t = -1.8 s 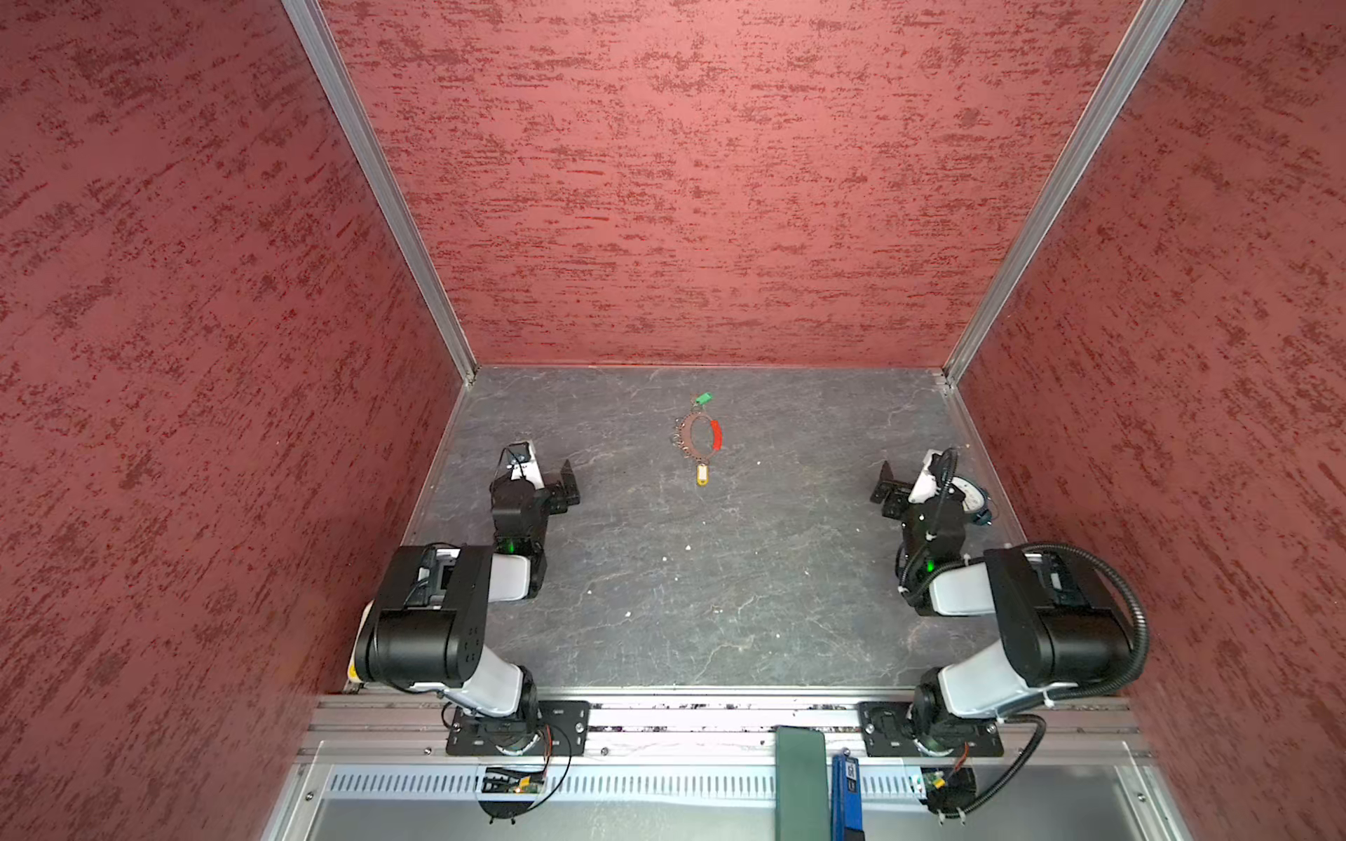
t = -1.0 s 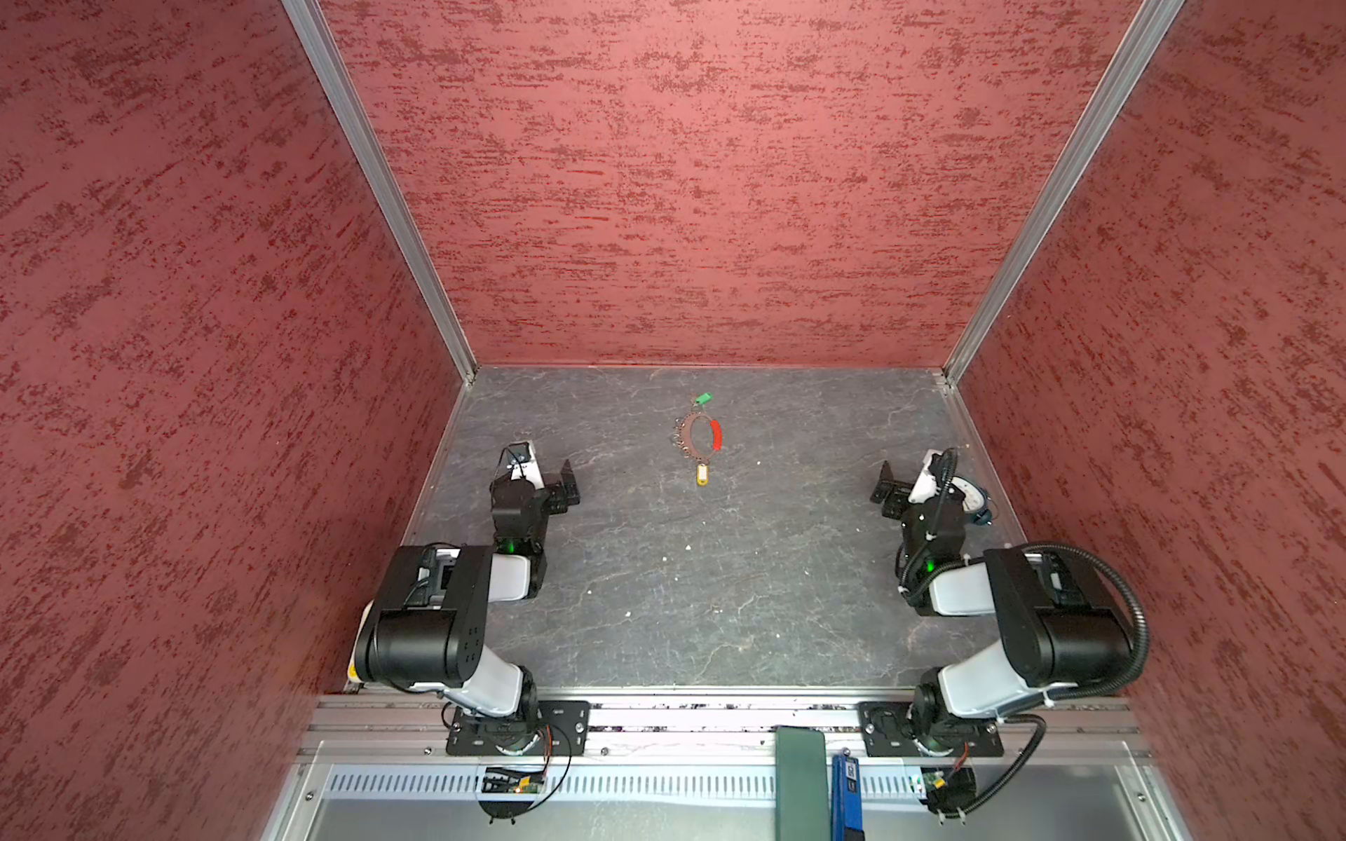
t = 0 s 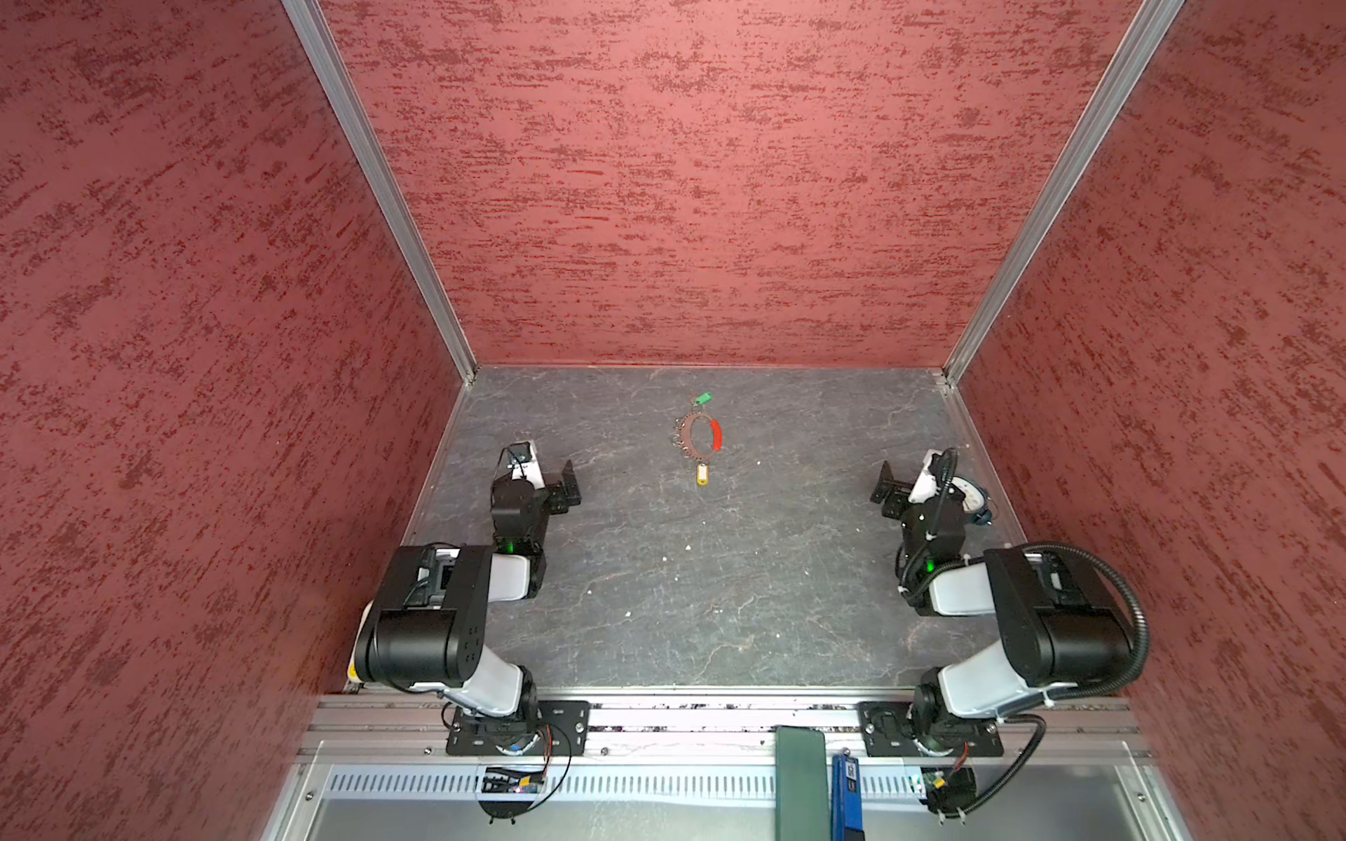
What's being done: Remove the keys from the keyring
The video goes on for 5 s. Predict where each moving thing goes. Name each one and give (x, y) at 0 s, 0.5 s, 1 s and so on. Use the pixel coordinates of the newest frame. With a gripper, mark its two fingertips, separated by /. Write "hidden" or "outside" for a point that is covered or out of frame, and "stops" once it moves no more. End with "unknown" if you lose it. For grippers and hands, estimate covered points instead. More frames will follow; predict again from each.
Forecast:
robot's left gripper: (520, 469)/(568, 463) (513, 440)/(565, 432) (479, 463)/(500, 423) (563, 447)/(581, 418) (628, 481)/(650, 469) (634, 484)/(653, 474) stops
robot's right gripper: (889, 464)/(940, 476) (893, 435)/(945, 449) (882, 422)/(916, 443) (746, 437)/(780, 440) (694, 437)/(715, 435) (683, 440)/(698, 437) (678, 447)/(695, 444) (678, 450)/(692, 446) (673, 446)/(695, 439) (682, 446)/(692, 442) (692, 466)/(700, 463)

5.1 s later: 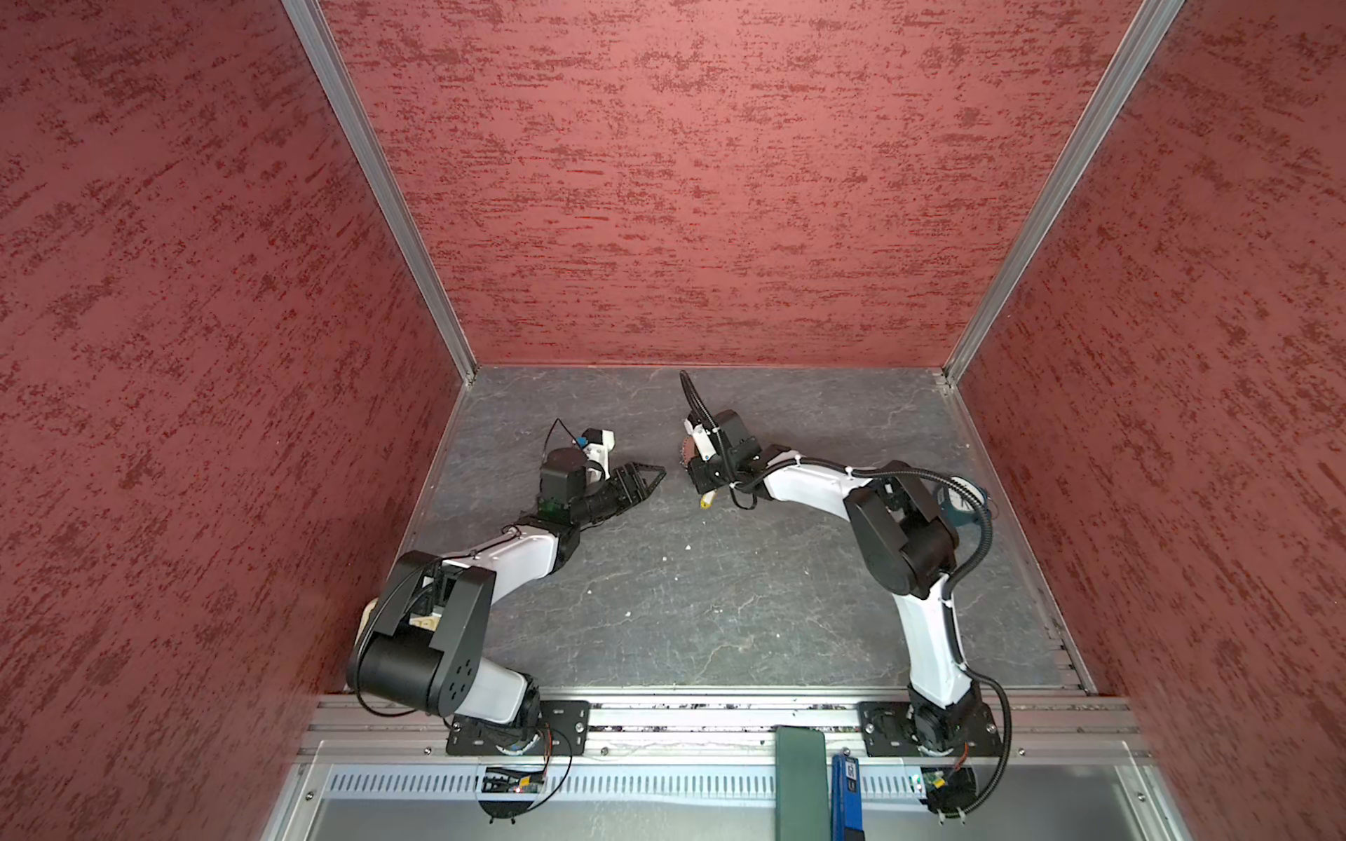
large keyring with red grip: (700, 450) (688, 460) (671, 465) (664, 466) (661, 462) (661, 452) (657, 446) stops
key with yellow tag: (707, 500) (709, 511) hidden hidden (681, 516) (679, 509) (678, 509) (660, 507) (650, 500) stops
robot's left gripper: (647, 482)/(663, 471) (657, 489)/(671, 477) (659, 482)/(671, 471) (661, 471)/(665, 467) (660, 468)/(661, 467) (650, 435)/(651, 434) (648, 421)/(649, 419) stops
robot's right gripper: (691, 468)/(699, 465) (684, 479)/(691, 476) (667, 489)/(673, 484) (657, 492)/(664, 487) (656, 485)/(670, 476) (678, 462)/(699, 447) (688, 481)/(706, 463) (673, 491)/(686, 475) (660, 497)/(673, 481) stops

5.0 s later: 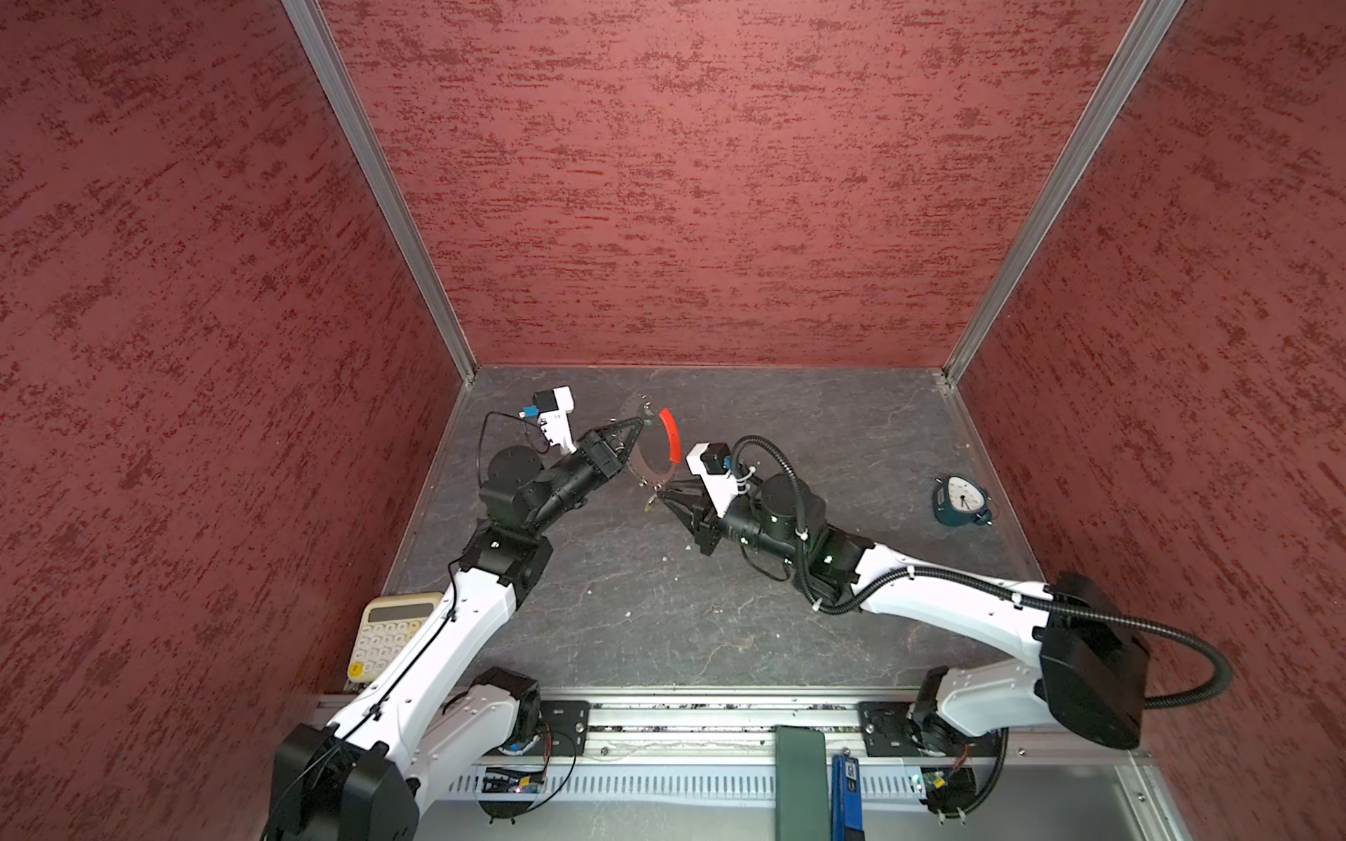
large keyring with red grip: (654, 442) (654, 440) (652, 439) (660, 443) (721, 461) (715, 483) (734, 488) (727, 500) (704, 505) (712, 497) (725, 504)
key with yellow tag: (650, 500) (659, 499) (667, 498) (682, 471) (715, 453) (719, 474) (728, 490) (721, 497) stops
key with green tag: (648, 416) (650, 425) (653, 432) (649, 452) hidden (690, 542) (742, 515) (765, 526) (667, 549) hidden (759, 532)
robot's left gripper: (639, 423)/(641, 422) (638, 422)/(639, 421) (636, 423)/(638, 421) (634, 437)/(644, 428) (628, 463)/(641, 451) (635, 453)/(652, 444) (693, 457)/(697, 462) (703, 469)/(704, 472) (717, 485)/(718, 488) (721, 502)/(722, 509) (697, 463)/(699, 467)
robot's right gripper: (659, 493)/(665, 486) (663, 488)/(663, 488) (669, 484)/(669, 484) (681, 459)/(681, 459) (718, 432)/(718, 432) (725, 449)/(725, 449) (721, 469)/(721, 469) stops

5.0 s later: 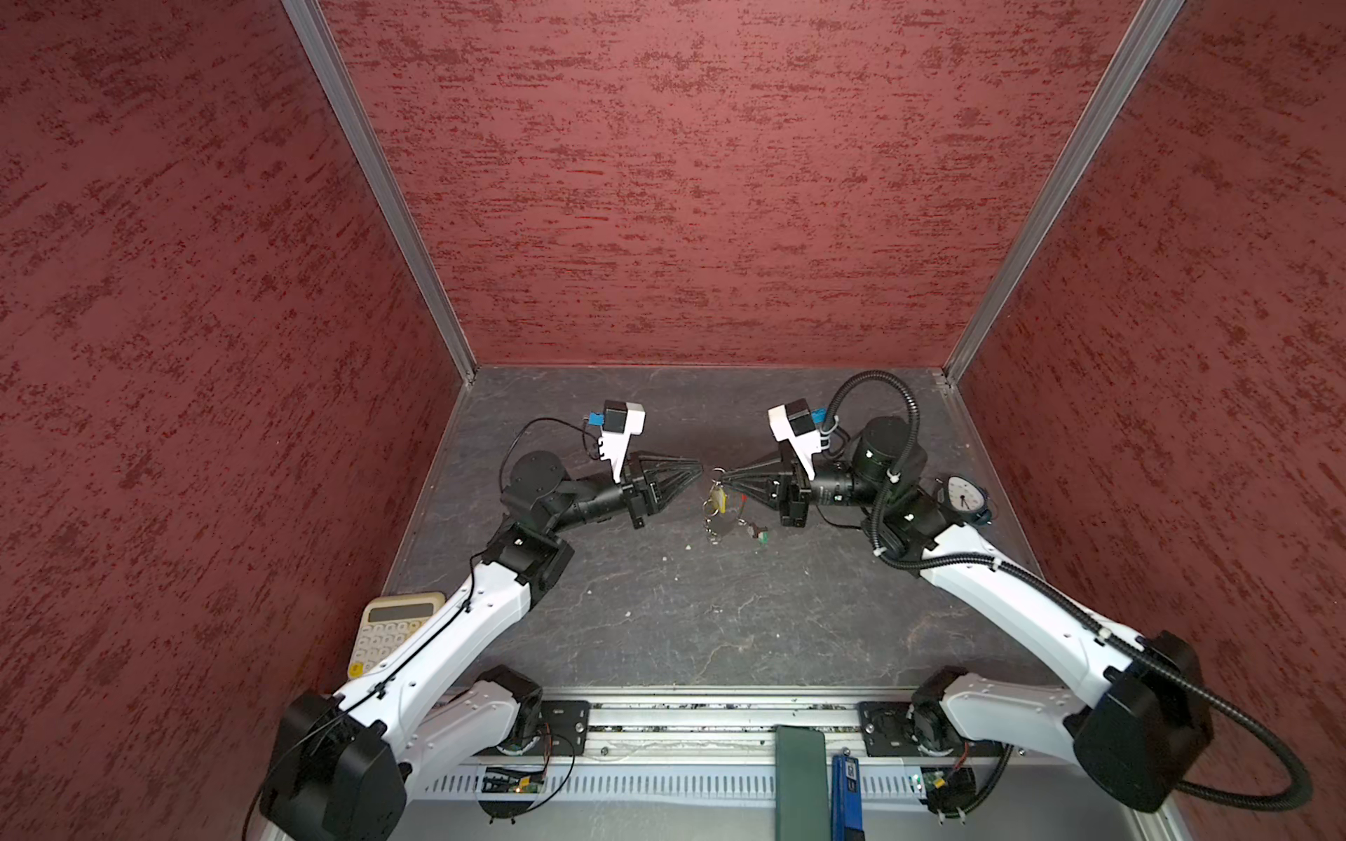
key with green tag: (759, 532) (692, 555) (679, 546) (684, 541) (717, 545) (726, 554) (713, 564) (703, 561) (710, 556) (709, 547) (717, 571)
robot's left gripper: (699, 465)/(701, 469) (713, 476)/(714, 481) (709, 474)/(710, 478) (708, 468)/(710, 478) (714, 477)/(714, 480) (716, 479)/(717, 480) (726, 490)/(726, 490) stops
robot's right gripper: (723, 477)/(723, 477) (722, 476)/(722, 476) (723, 478)/(723, 478) (724, 480)/(724, 480) (721, 482)/(721, 482) (723, 482)/(723, 477) (751, 485)/(757, 457) (755, 485)/(766, 457) (731, 527)/(735, 499) (719, 533)/(722, 512) (729, 522)/(738, 493)

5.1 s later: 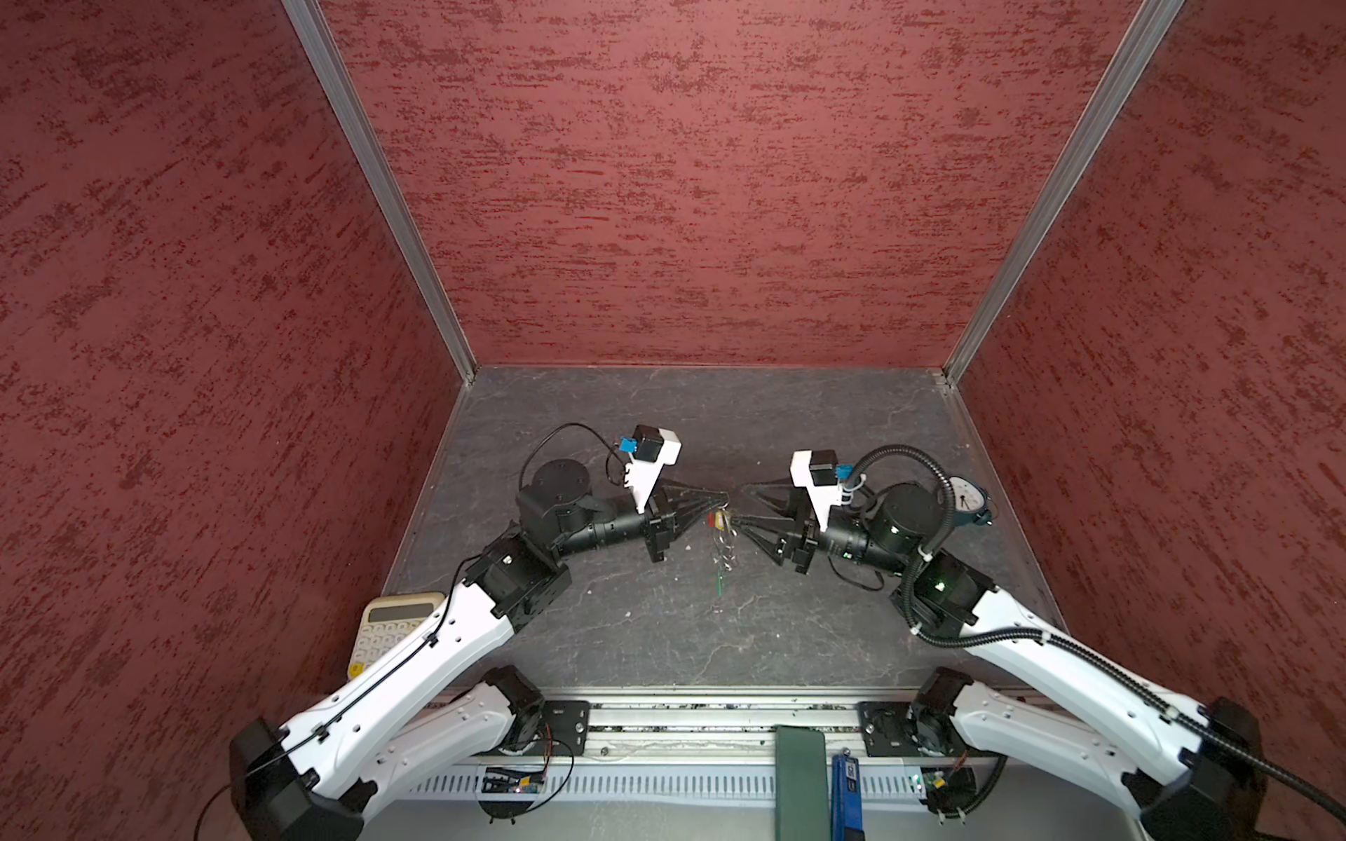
key with yellow tag: (719, 517) (719, 513) (723, 509) (719, 508) (717, 508) (719, 504) (729, 495) (733, 492) (737, 492) (734, 494) (727, 499)
key with green tag: (719, 576) (713, 566) (700, 532) (708, 546) (707, 545) (708, 554) (707, 559) (715, 561) (719, 560) (708, 563) (695, 554)
robot's right gripper: (731, 519)/(741, 491) (734, 517)/(743, 495) (720, 528)/(731, 499) (717, 513)/(724, 496) (716, 512)/(719, 506) (721, 510)/(721, 509) (730, 503)/(731, 503) (736, 496)/(736, 495) (740, 491)/(740, 490) (738, 494)/(738, 493) (728, 497)/(728, 496)

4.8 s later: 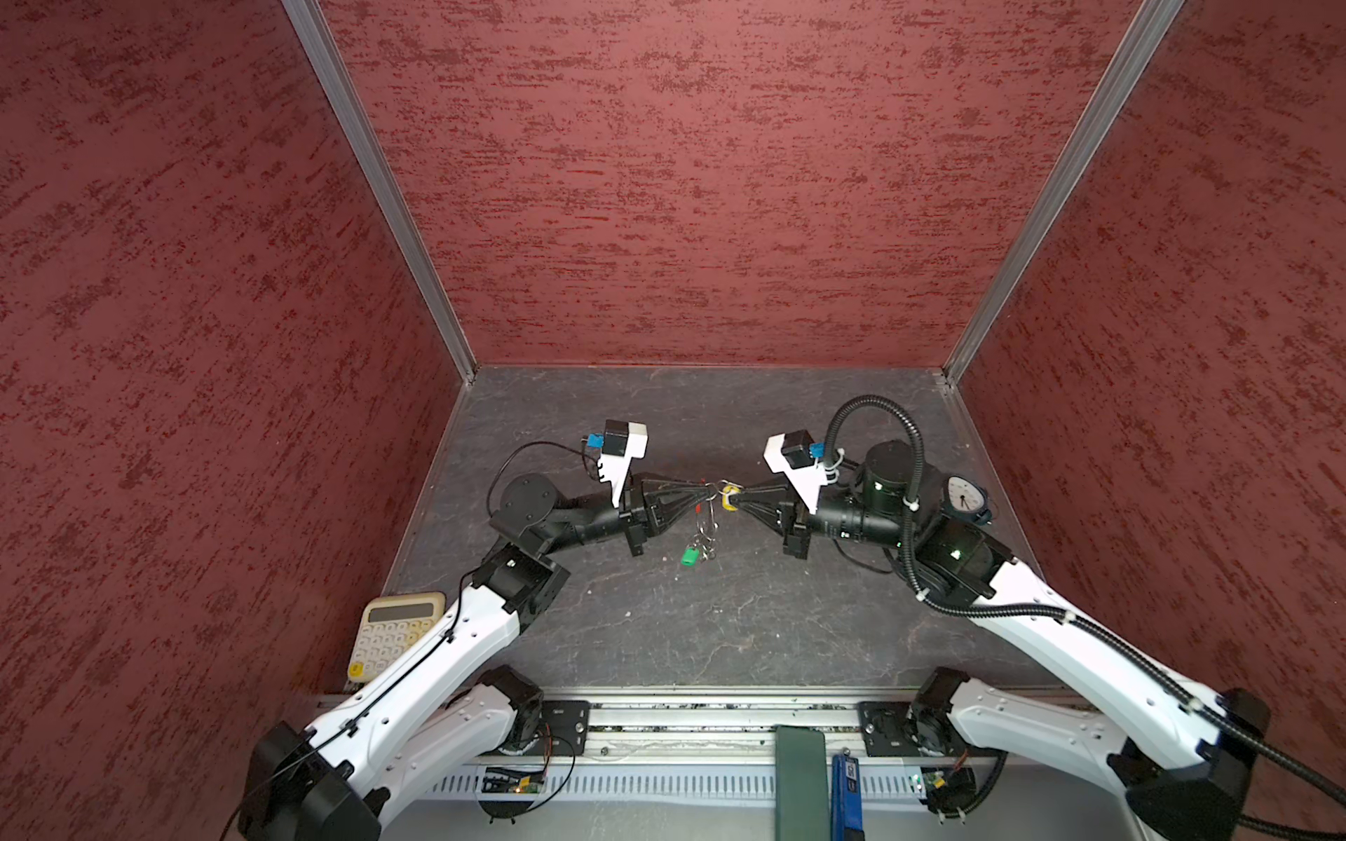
key with yellow tag: (730, 496) (723, 502) (711, 507) (715, 510) (716, 512) (710, 513) (715, 516) (717, 522) (728, 526) (740, 538) (743, 543)
key with green tag: (690, 555) (700, 553) (698, 568) (696, 555) (700, 544) (700, 561) (693, 555) (667, 583) (679, 564) (708, 553) (723, 574)
robot's left gripper: (706, 490)/(706, 490) (703, 484)/(703, 484) (707, 490)/(707, 490) (708, 489)/(708, 490) (707, 489)/(707, 489) (705, 487)/(705, 488) (706, 487)/(706, 487) (707, 487)/(707, 487) (702, 472)/(709, 498) (717, 481)/(721, 494) (725, 508)/(728, 516)
robot's right gripper: (732, 495)/(732, 495) (724, 502)/(725, 501) (731, 518)/(739, 496) (735, 484)/(742, 456) (715, 494)/(716, 475) (710, 500)/(711, 491) (709, 498)/(710, 493) (710, 496)/(710, 496) (717, 499)/(717, 499) (730, 522)/(730, 522) (730, 524)/(730, 524)

